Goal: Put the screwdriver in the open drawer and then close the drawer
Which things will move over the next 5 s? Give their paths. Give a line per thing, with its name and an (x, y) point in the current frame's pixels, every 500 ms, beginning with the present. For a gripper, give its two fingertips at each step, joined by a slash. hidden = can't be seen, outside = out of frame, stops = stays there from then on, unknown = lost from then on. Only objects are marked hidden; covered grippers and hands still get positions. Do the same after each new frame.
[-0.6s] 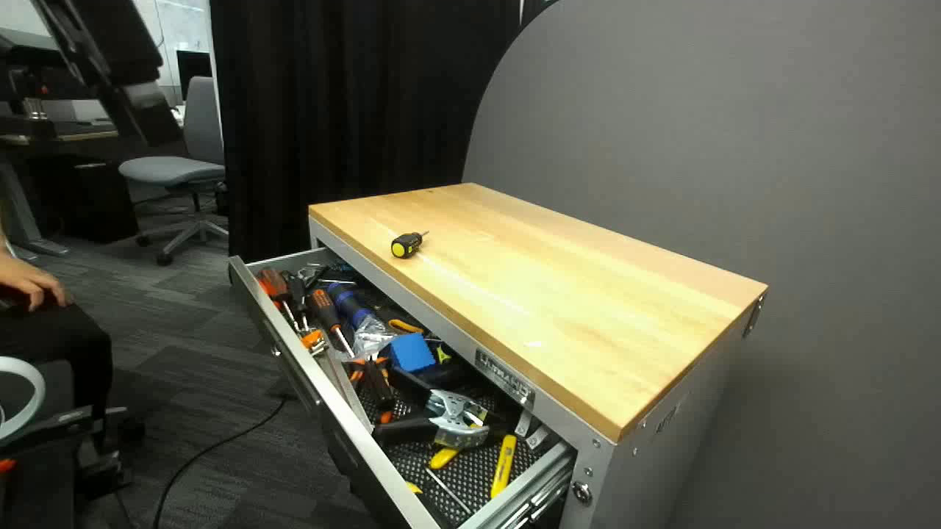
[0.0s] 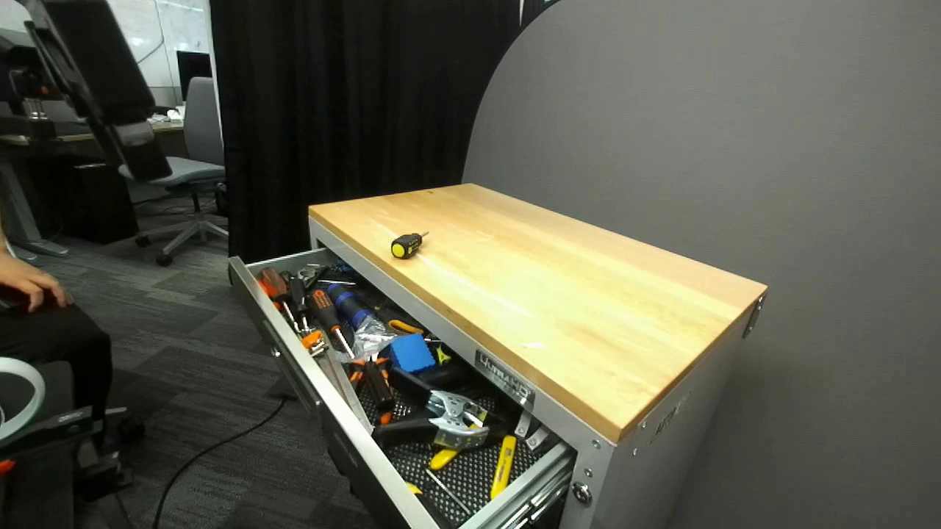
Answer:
stubby black and yellow screwdriver: (407, 245) (407, 245) (407, 245) (407, 245) (407, 245) (407, 248) (407, 252) (375, 269) (337, 289) (307, 306) (308, 317)
gripper: (157, 178)/(131, 164) (197, 161)/(173, 147) (285, 187)/(252, 174) (371, 204)/(334, 196) (413, 232)/(377, 223) (429, 244)/(408, 240) (427, 255)/(416, 253) (387, 284)/(377, 281) (336, 312)/(328, 307) (335, 302)/(325, 298) (324, 330)/(299, 320)

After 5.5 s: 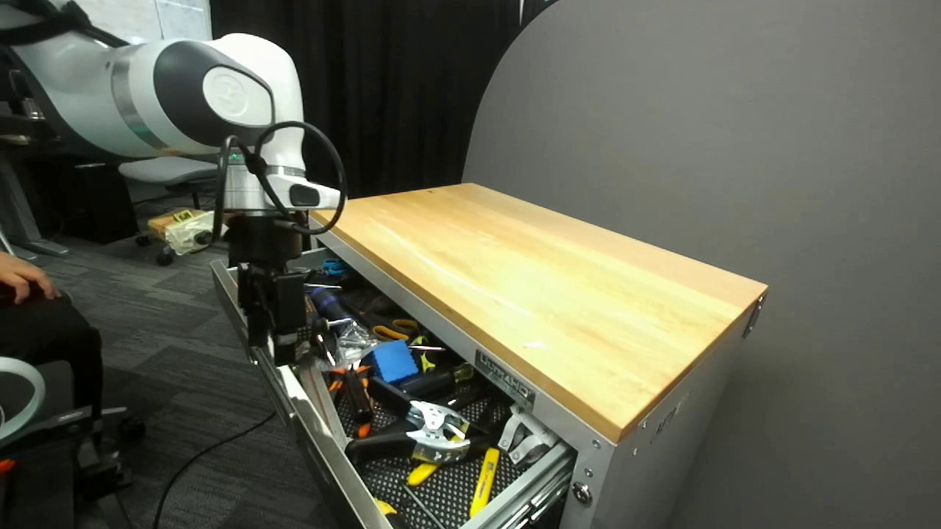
stubby black and yellow screwdriver: (309, 328) (302, 331) (301, 331) (325, 331) (363, 331) (402, 331) hidden hidden hidden hidden hidden
metal tool drawer: (381, 389) (374, 392) (373, 392) (386, 389) (406, 383) (427, 377) (438, 373) (447, 370) (452, 367) stops
gripper: (286, 360)/(261, 343) (242, 387)/(218, 368) (233, 403)/(224, 393) (254, 380)/(254, 379) (288, 344)/(288, 343) (312, 330)/(312, 328) (329, 315)/(329, 313) (341, 306)/(341, 305) (346, 300)/(346, 298) (344, 286)/(344, 284) (361, 303)/(357, 288)

